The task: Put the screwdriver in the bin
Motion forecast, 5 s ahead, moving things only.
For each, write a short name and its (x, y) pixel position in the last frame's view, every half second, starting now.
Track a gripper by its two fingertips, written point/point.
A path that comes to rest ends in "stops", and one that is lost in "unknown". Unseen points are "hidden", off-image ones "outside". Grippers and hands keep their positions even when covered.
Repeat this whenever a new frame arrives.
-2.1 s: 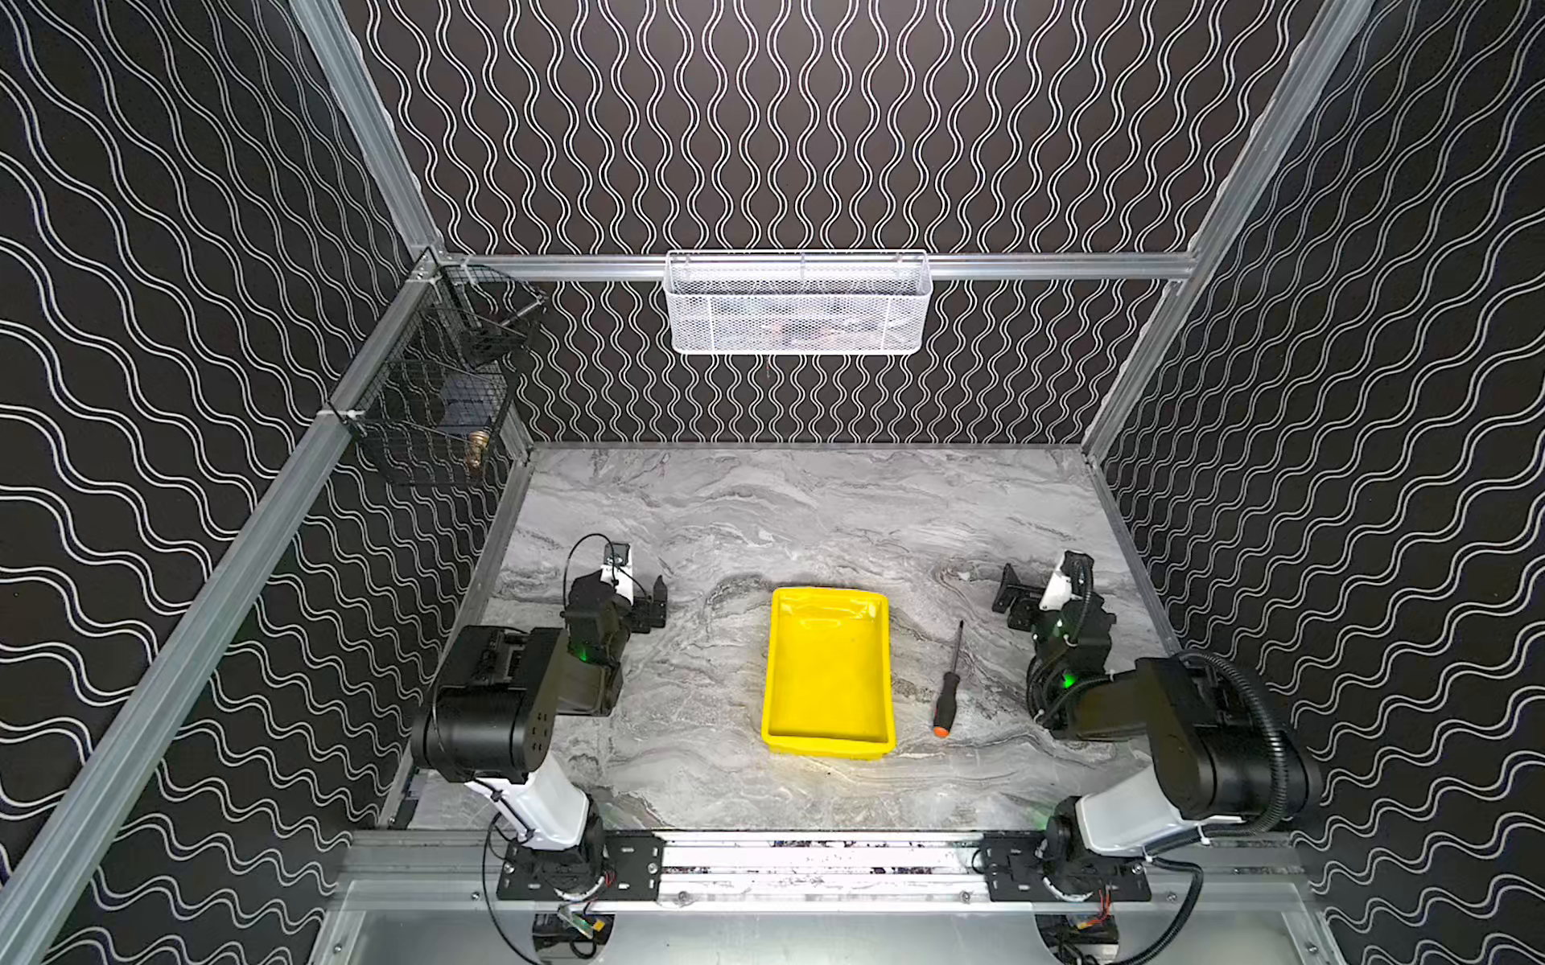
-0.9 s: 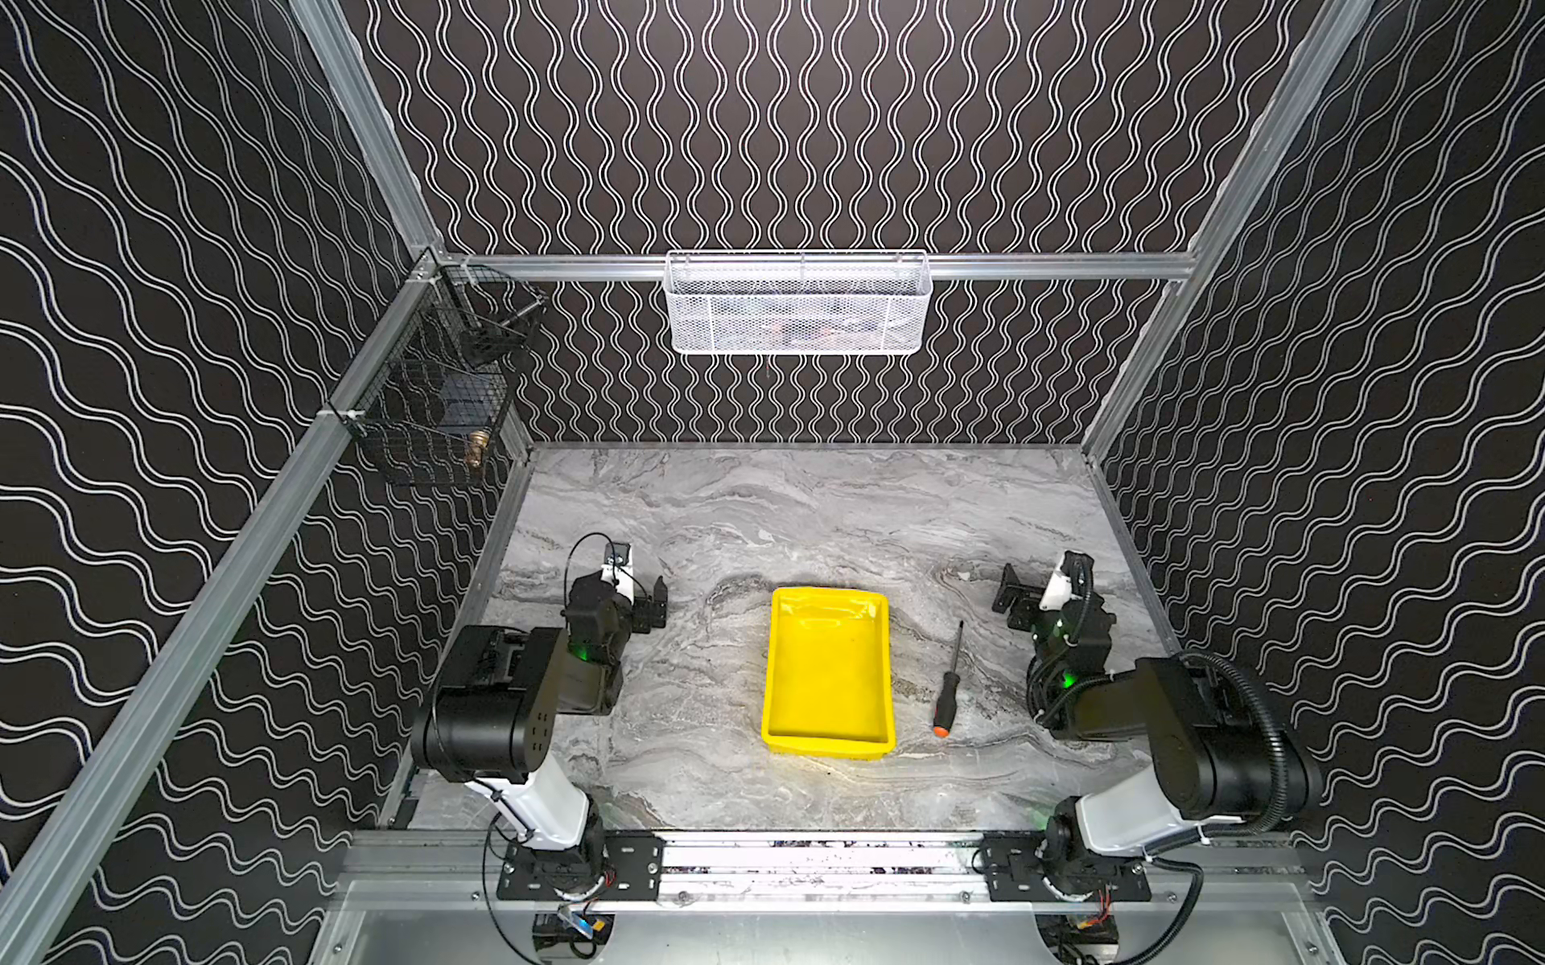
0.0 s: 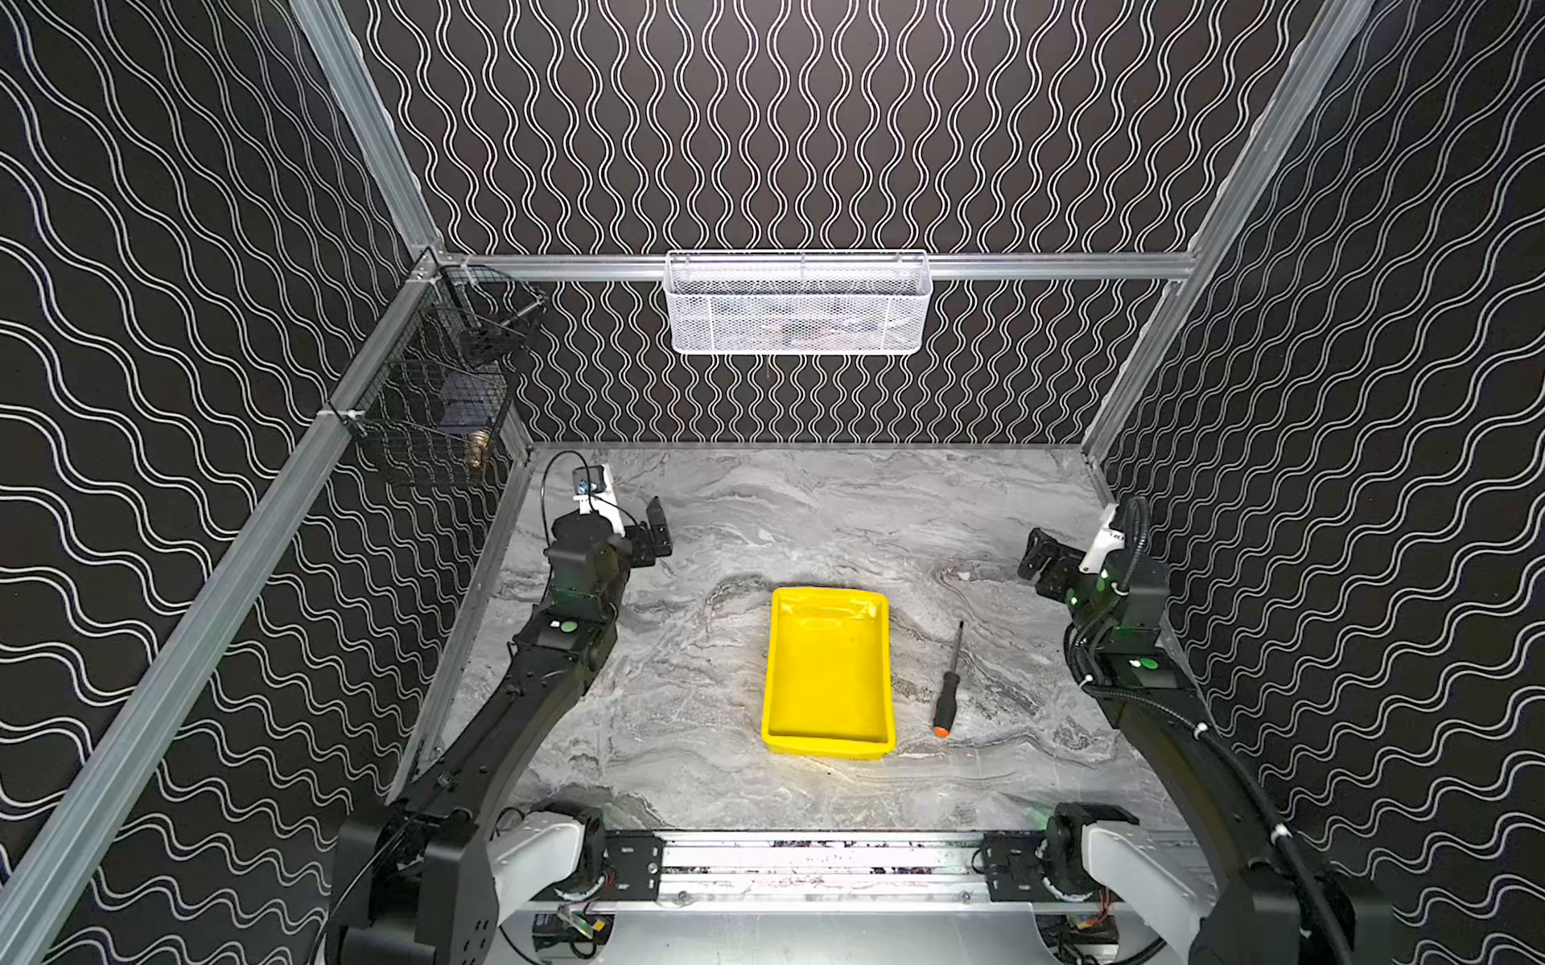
black and orange screwdriver: (949, 685) (949, 685) (949, 685) (949, 685) (949, 685) (949, 685) (949, 685) (949, 685) (954, 683) (966, 671) (972, 649)
left gripper: (666, 538)/(657, 499) (690, 531)/(688, 497) (700, 583)/(703, 554) stops
right gripper: (1019, 572)/(1036, 531) (1009, 591)/(1014, 557) (986, 625)/(985, 596) (953, 660)/(953, 634) (942, 685)/(951, 663) (938, 692)/(955, 676) (937, 690)/(958, 683) (937, 690)/(958, 686) (941, 688)/(961, 685) (951, 675)/(973, 673) (959, 658)/(981, 656)

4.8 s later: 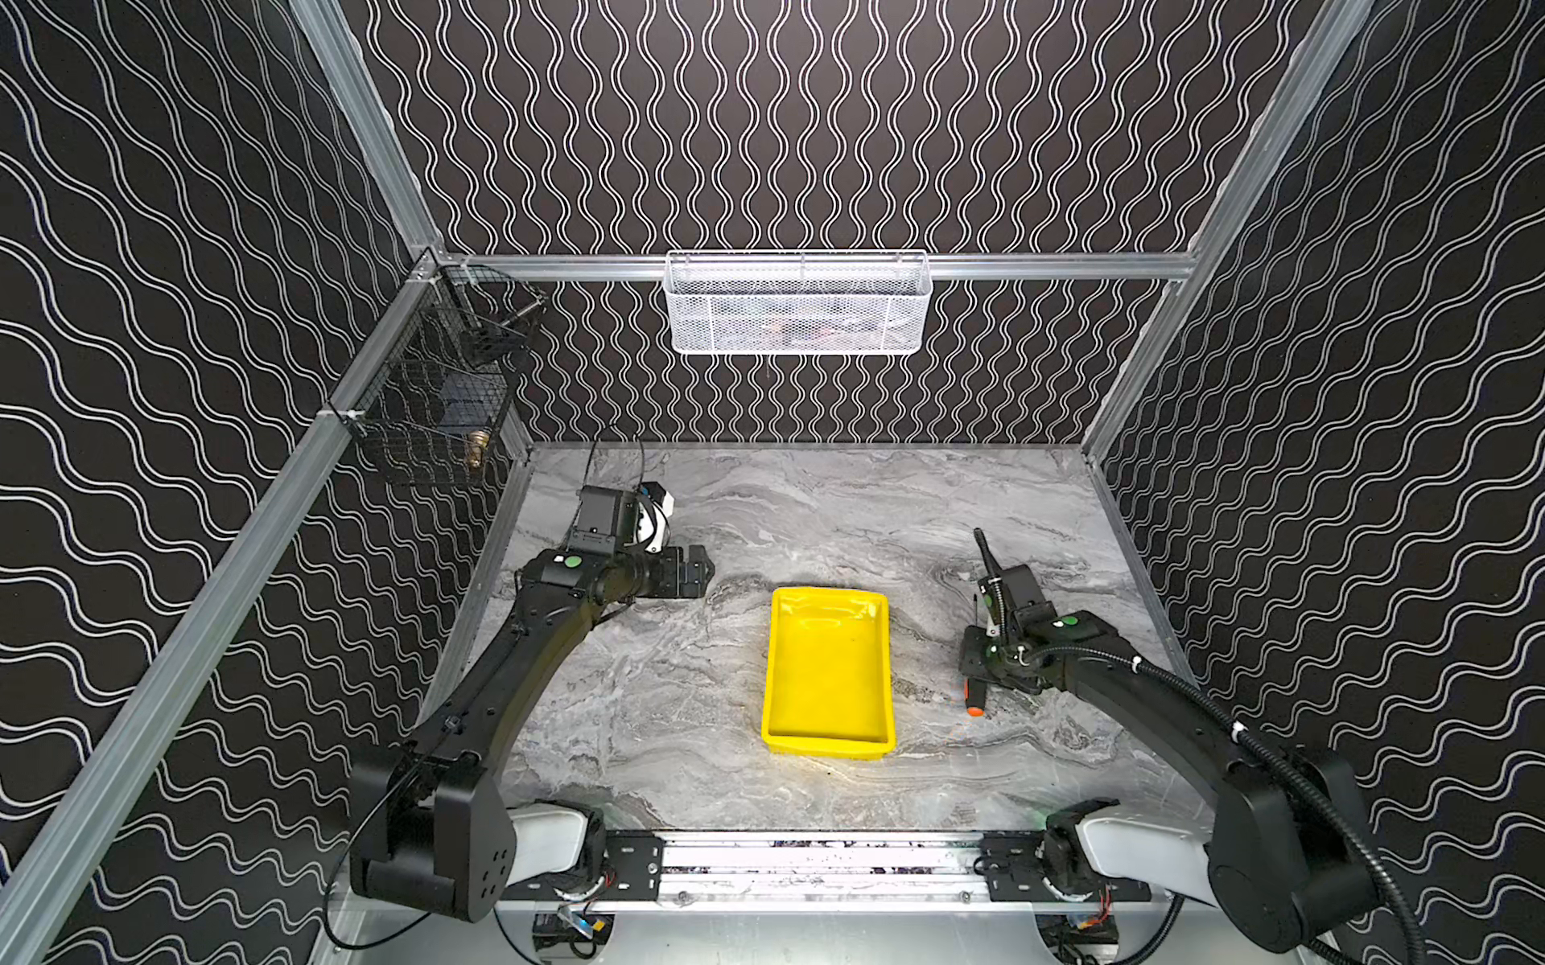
black and orange screwdriver: (978, 656) (963, 638) (949, 619) (894, 621) (850, 640) (837, 665) (833, 674) stops
left gripper: (705, 589)/(710, 560) (706, 586)/(711, 559) (707, 584)/(712, 558) (707, 584)/(712, 555) (705, 592)/(712, 563) (701, 620)/(712, 593) (699, 631)/(711, 604) (698, 634)/(710, 608) (696, 634)/(708, 608) stops
right gripper: (963, 666)/(985, 663) (952, 647)/(974, 644) (941, 629)/(963, 624) (887, 631)/(907, 624) (843, 648)/(862, 640) (829, 671)/(849, 662) (824, 680)/(845, 671) (821, 685)/(842, 675) (821, 685)/(842, 674) (818, 676)/(840, 658) (826, 646)/(834, 620)

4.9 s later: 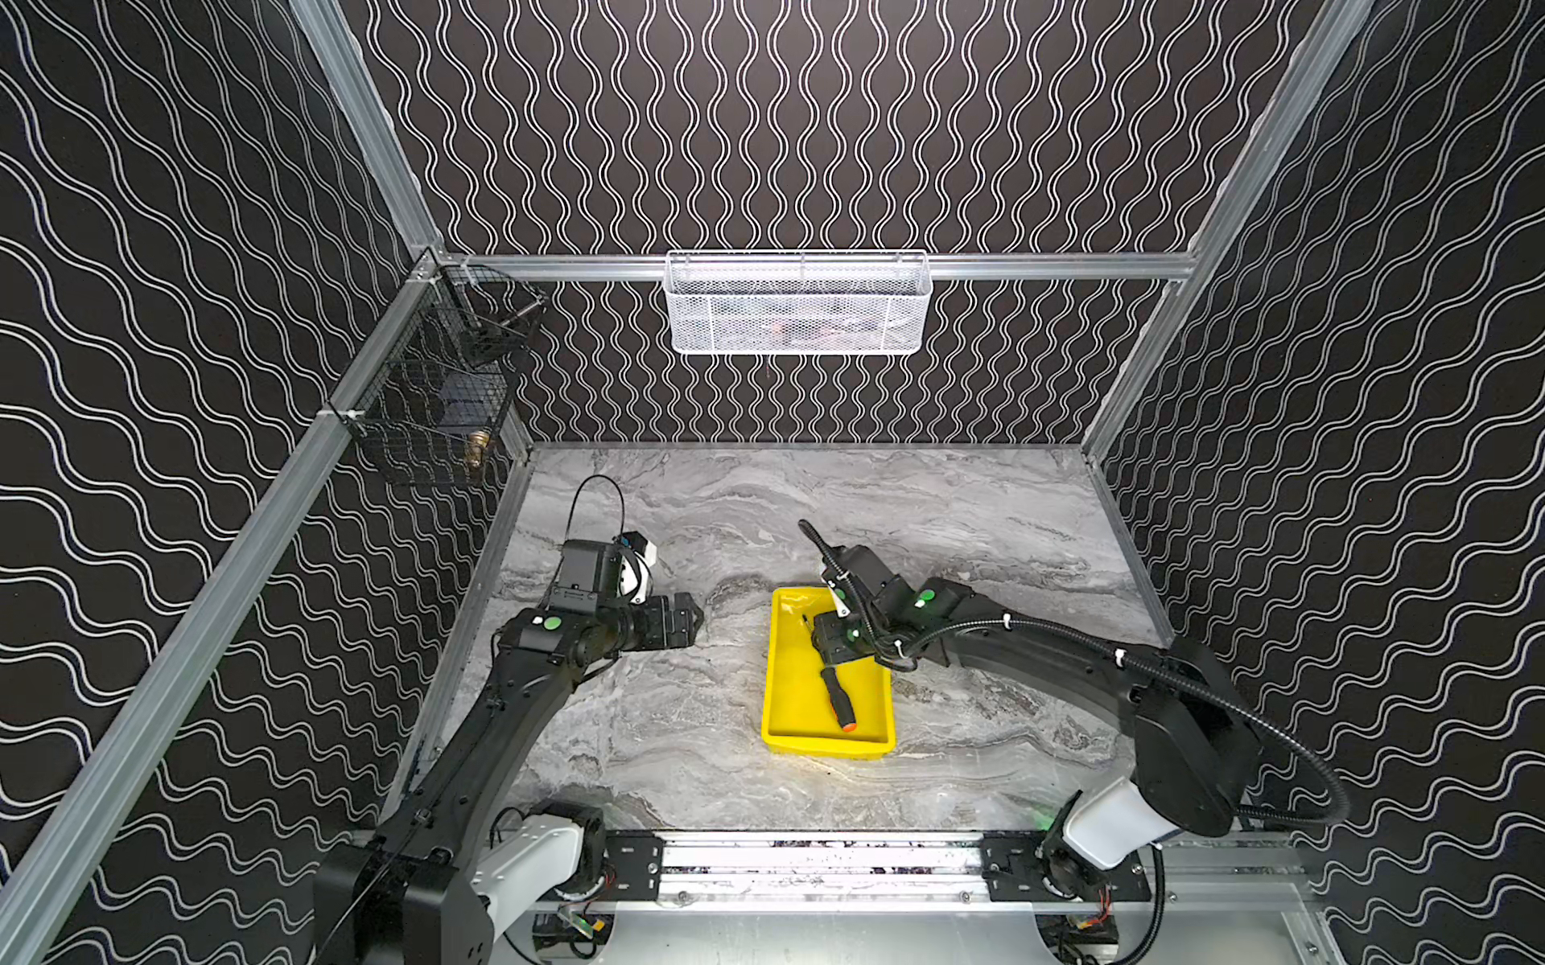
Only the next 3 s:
left gripper: (690, 639)/(700, 610) (684, 644)/(689, 615) (683, 656)/(684, 623) (678, 654)/(677, 616) (666, 636)/(664, 597) (660, 619)/(658, 582) (661, 613)/(661, 577)
right gripper: (818, 651)/(828, 625) (855, 627)/(856, 599) (875, 607)/(872, 576) (933, 606)/(940, 568) (986, 609)/(1004, 567) stops

